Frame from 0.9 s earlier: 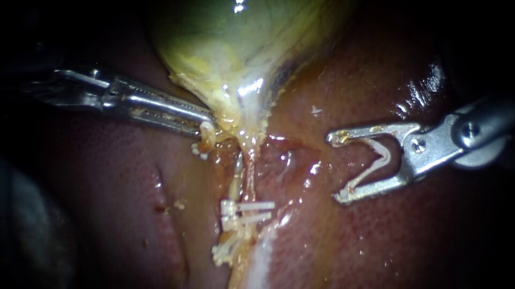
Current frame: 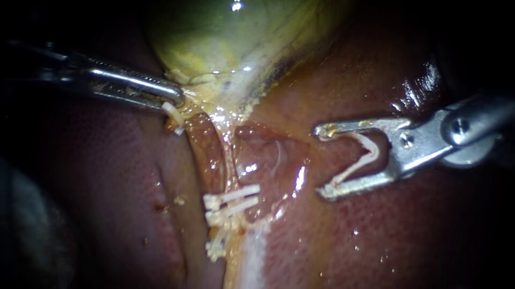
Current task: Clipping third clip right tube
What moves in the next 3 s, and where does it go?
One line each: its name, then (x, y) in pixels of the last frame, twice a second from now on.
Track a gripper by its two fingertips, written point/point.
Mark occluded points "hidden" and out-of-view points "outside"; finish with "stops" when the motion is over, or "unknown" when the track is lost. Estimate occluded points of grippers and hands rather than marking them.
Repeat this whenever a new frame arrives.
white surgical clip: (352, 157) (307, 161) (253, 155) (236, 142) (221, 131) (219, 127) (217, 123)
right gripper: (314, 131)/(318, 192) (276, 138)/(271, 189) (237, 132)/(219, 178) (214, 126)/(197, 163) (194, 121)/(180, 148) (189, 119)/(182, 136) (185, 117)/(183, 127)

